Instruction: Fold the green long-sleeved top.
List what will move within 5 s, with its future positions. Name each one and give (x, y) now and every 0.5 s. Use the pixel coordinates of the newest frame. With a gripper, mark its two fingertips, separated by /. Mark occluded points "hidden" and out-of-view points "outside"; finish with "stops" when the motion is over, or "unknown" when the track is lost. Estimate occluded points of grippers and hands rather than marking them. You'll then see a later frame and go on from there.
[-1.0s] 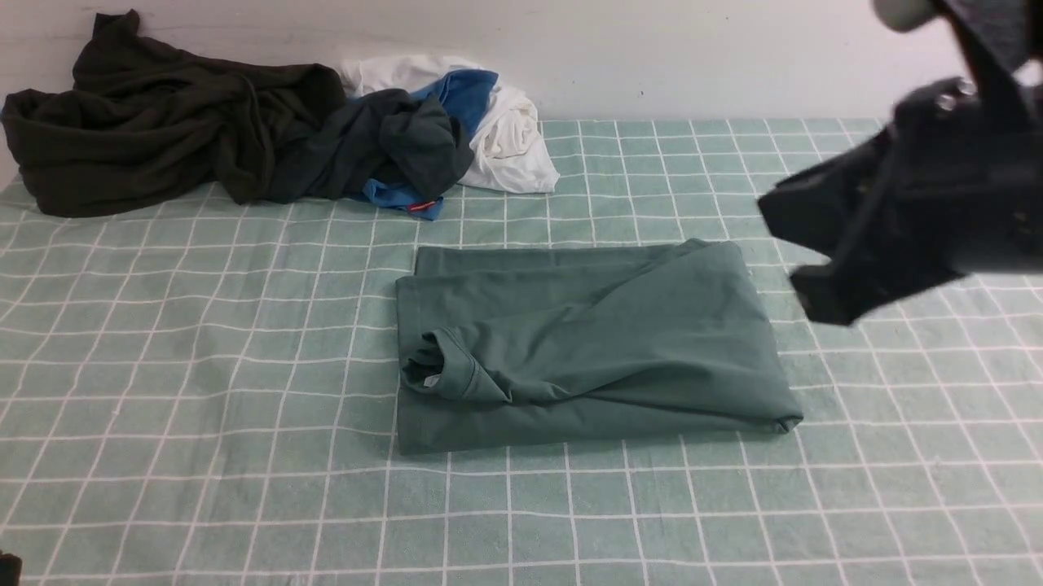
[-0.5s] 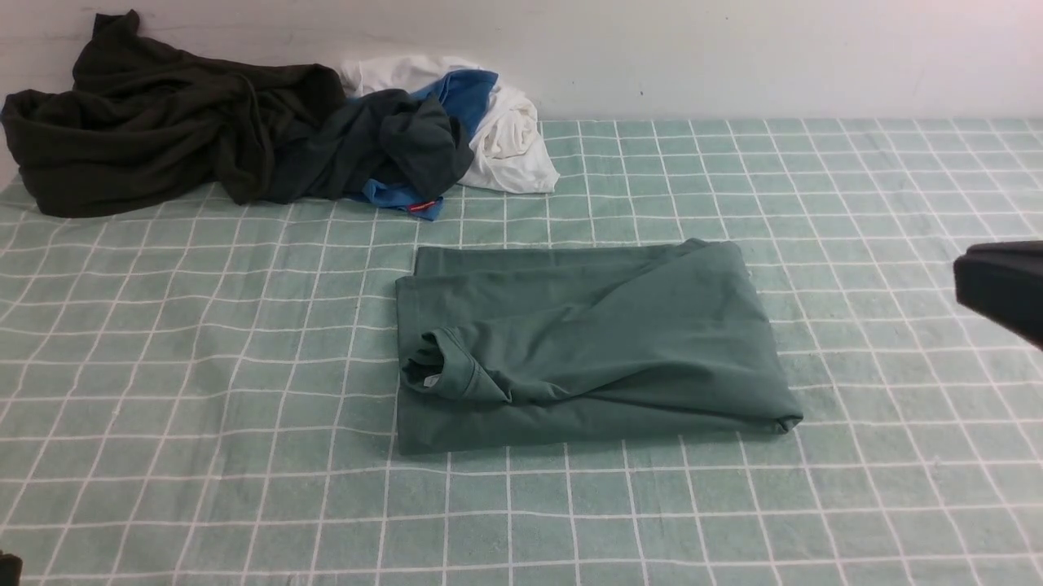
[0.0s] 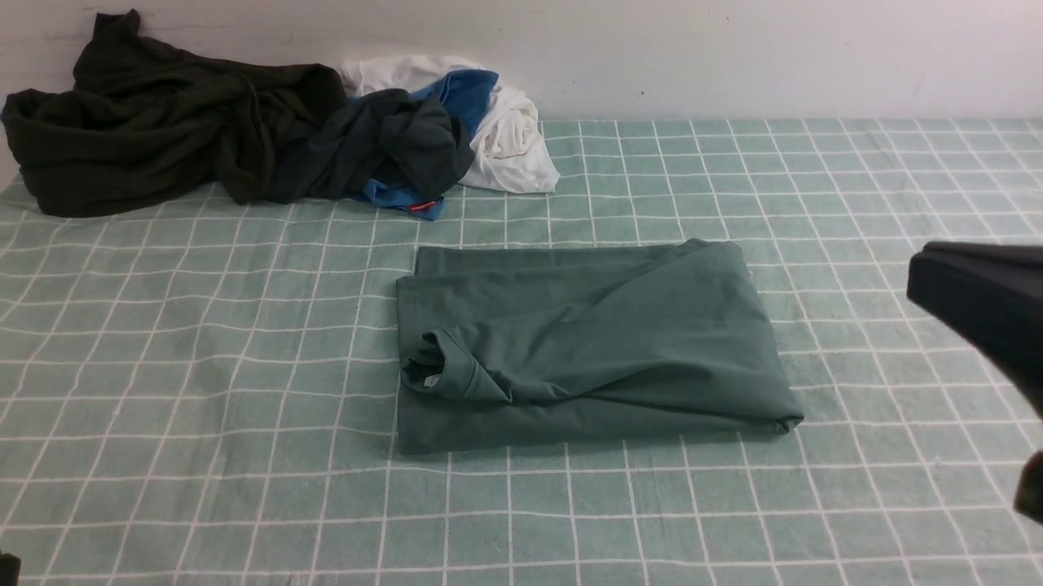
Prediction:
robot's left gripper: outside outside outside outside outside (37, 474)/(37, 474) (27, 584)/(27, 584) stops
robot's right gripper: (930, 266)/(930, 266) outside outside outside stops

